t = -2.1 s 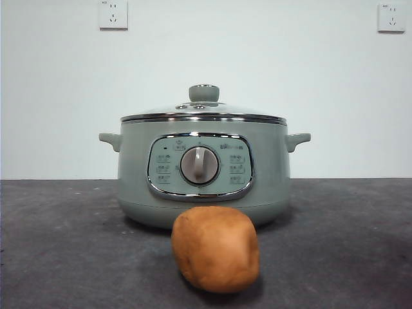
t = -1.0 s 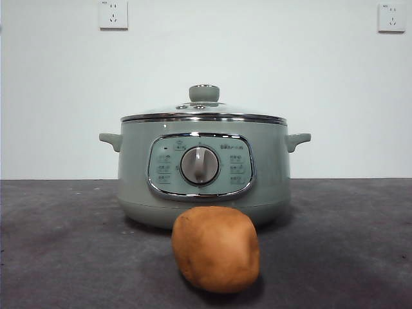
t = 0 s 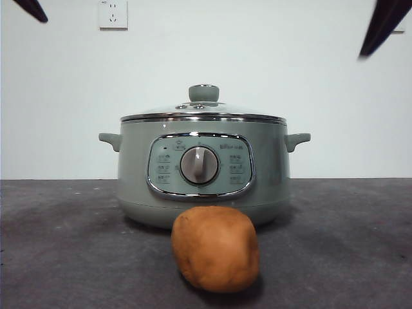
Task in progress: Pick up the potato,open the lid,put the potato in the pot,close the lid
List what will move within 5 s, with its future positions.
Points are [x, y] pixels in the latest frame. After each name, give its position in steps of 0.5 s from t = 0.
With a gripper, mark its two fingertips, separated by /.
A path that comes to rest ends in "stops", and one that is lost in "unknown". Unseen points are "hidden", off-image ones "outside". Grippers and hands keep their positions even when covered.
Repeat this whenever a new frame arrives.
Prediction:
orange-brown potato: [216, 249] [216, 249] [215, 249] [238, 219] [321, 116] hidden hidden hidden hidden [240, 37] hidden
glass pot lid with green knob: [203, 108] [203, 108] [203, 108] [203, 108] [203, 108] [203, 108] [203, 108] [203, 107] [147, 74] [65, 64] [45, 69]
left gripper: [0, 58]/[46, 22] [0, 73]/[47, 37] [0, 77]/[45, 41] [17, 75]/[62, 38] [96, 72]/[143, 33] [190, 89]/[236, 64] [186, 104]/[233, 95] [190, 100]/[223, 96] [136, 58]/[166, 55] [57, 46]/[87, 47] [37, 52]/[68, 54]
right gripper: [361, 58]/[411, 113] [237, 133]/[327, 181] [159, 219]/[259, 231] [209, 234]/[279, 220] [306, 133]/[360, 108] outside outside outside outside [210, 85]/[251, 90] [200, 113]/[241, 119]

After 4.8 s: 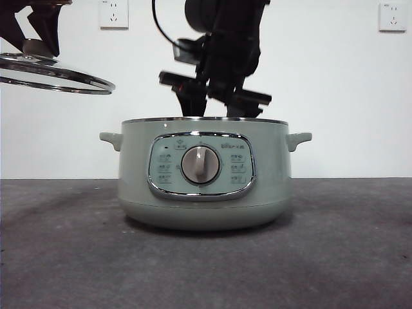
glass pot lid with green knob: [33, 70] [59, 68] [102, 68] [182, 94] [201, 102] [204, 106] [203, 106] stops
left gripper: [25, 53]/[57, 55] [51, 50]/[82, 53] [95, 49]/[127, 51] [172, 78]/[205, 76] [189, 93]/[220, 90] [191, 99]/[221, 96] [188, 94]/[219, 90] [171, 54]/[212, 44] outside outside outside
right gripper: [196, 143]/[230, 145] [205, 75]/[255, 87] [223, 8]/[284, 28] outside outside outside outside outside outside outside outside

